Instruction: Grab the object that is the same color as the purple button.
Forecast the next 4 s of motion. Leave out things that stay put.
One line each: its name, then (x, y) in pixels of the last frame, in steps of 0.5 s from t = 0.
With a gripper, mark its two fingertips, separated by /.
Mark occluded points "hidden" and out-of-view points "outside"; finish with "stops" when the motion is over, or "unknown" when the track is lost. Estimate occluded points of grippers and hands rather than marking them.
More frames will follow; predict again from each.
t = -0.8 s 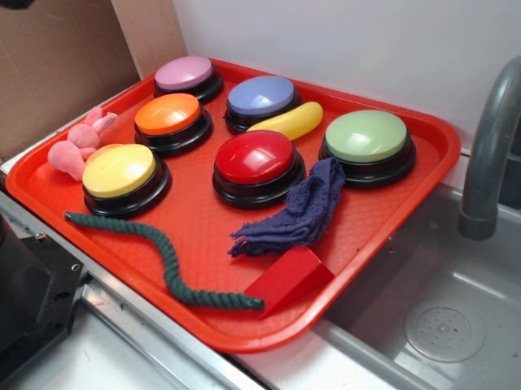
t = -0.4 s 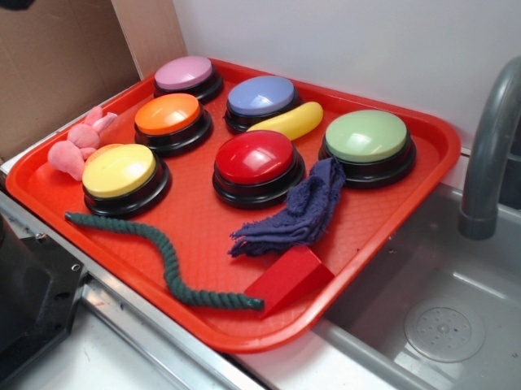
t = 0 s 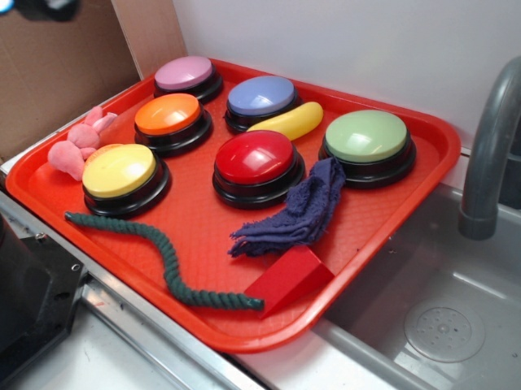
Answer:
dark purple cloth: (296, 214) (296, 214) (296, 214) (297, 215) (298, 220) (297, 222) (281, 222) (225, 167) (157, 75)
red wedge block: (289, 281) (289, 281) (289, 281) (289, 282) (288, 286) (287, 288) (280, 290) (274, 292) (274, 292)
robot's right gripper: (17, 26)/(66, 32) (147, 81)/(221, 80) (237, 167)/(318, 169) (254, 217)/(330, 217) (281, 244)/(352, 241) (288, 248)/(345, 244) (276, 245)/(325, 244) (251, 168)/(299, 175) (169, 78)/(216, 81)

